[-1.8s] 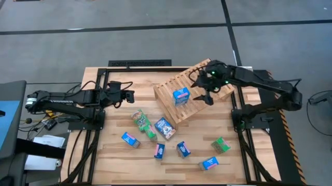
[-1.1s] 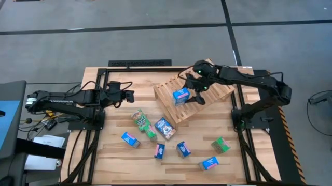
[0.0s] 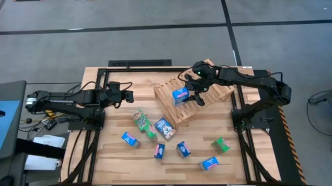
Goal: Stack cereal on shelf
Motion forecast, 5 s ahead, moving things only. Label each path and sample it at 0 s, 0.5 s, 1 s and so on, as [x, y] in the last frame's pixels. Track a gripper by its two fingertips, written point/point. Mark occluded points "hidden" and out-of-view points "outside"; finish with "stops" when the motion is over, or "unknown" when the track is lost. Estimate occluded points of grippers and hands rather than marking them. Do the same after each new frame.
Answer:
blue cereal box: [181, 96] [178, 93] [170, 86] [167, 84] stops
robot's left gripper: [128, 91]/[133, 91] [128, 91]/[133, 91] [128, 91]/[133, 91] [127, 90]/[132, 91] [127, 90]/[132, 90] [127, 90]/[132, 90] [127, 90]/[132, 91] [127, 90]/[132, 91] [127, 90]/[132, 91] [132, 96]/[137, 98] [133, 98]/[137, 100]
robot's right gripper: [182, 102]/[179, 95] [179, 97]/[177, 91] [171, 90]/[168, 84] [169, 88]/[166, 83] [170, 88]/[167, 82] [171, 88]/[167, 81] [171, 88]/[168, 81] [172, 91]/[168, 80] [185, 80]/[183, 69] [199, 97]/[197, 86] [208, 123]/[208, 112]

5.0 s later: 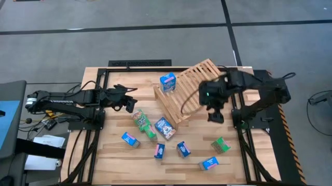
blue cereal box: [209, 164] [209, 164] [209, 164] [209, 164] [209, 164] [209, 164] [209, 163] [203, 141] [191, 106] [185, 98] [180, 97]
robot's right gripper: [208, 123]/[208, 112] [214, 146]/[213, 132] [217, 167]/[214, 152] [214, 171]/[211, 156] [214, 170]/[211, 157] [212, 168]/[210, 158] [213, 167]/[211, 160] [211, 147]/[209, 140] [197, 102]/[196, 95] [186, 102]/[184, 95] [182, 98]/[180, 91]

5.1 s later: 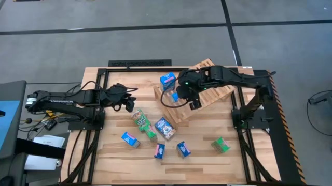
robot's left gripper: [132, 94]/[136, 98] [131, 92]/[136, 95] [130, 91]/[135, 93] [130, 90]/[134, 92] stops

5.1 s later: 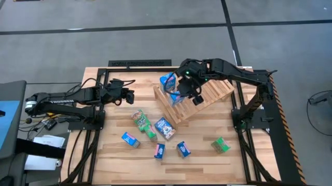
robot's left gripper: [129, 89]/[134, 91] [129, 89]/[134, 91] [129, 89]/[134, 91] [129, 89]/[134, 91] [129, 89]/[134, 91] [129, 88]/[134, 90] [129, 89]/[134, 91] [128, 89]/[134, 90] [128, 88]/[133, 90] [129, 90]/[134, 92] [133, 123]/[134, 125]
robot's right gripper: [180, 98]/[177, 92] [180, 98]/[176, 91] [179, 98]/[174, 89] [179, 98]/[174, 88] [181, 89]/[177, 78] [198, 97]/[197, 92] [187, 105]/[186, 104] [181, 102]/[181, 101] [179, 102]/[179, 102] [190, 99]/[189, 97] [207, 112]/[205, 105]

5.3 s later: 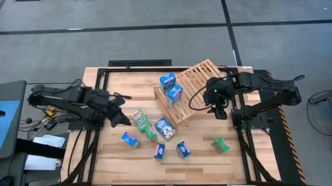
robot's left gripper: [130, 121]/[131, 124] [126, 138]/[126, 145] [132, 133]/[132, 141] [136, 133]/[135, 141] [115, 116]/[117, 123] [118, 121]/[119, 133] [120, 126]/[120, 138] [125, 128]/[124, 140] [128, 129]/[128, 141] [132, 133]/[131, 145] [134, 135]/[134, 141]
robot's right gripper: [207, 114]/[206, 106] [207, 113]/[205, 105] [206, 112]/[205, 104] [204, 111]/[203, 104] [201, 109]/[201, 102] [201, 107]/[201, 100] [200, 106]/[201, 99] [200, 106]/[200, 100] [196, 110]/[197, 104] [197, 115]/[197, 109] [199, 116]/[198, 110]

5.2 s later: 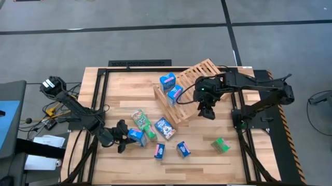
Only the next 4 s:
blue cereal box: [137, 137] [139, 130] [141, 123] [142, 116] [144, 115] stops
robot's left gripper: [136, 135]/[136, 141] [139, 139]/[140, 145] [137, 119]/[140, 126] [140, 113]/[143, 119] [145, 114]/[147, 121] [145, 111]/[148, 118] stops
robot's right gripper: [198, 117]/[198, 111] [199, 124]/[196, 117] [182, 118]/[181, 109] [161, 124]/[162, 111] [153, 127]/[154, 112] [153, 125]/[154, 109] [151, 122]/[152, 106] [151, 120]/[153, 104] [149, 119]/[150, 104]

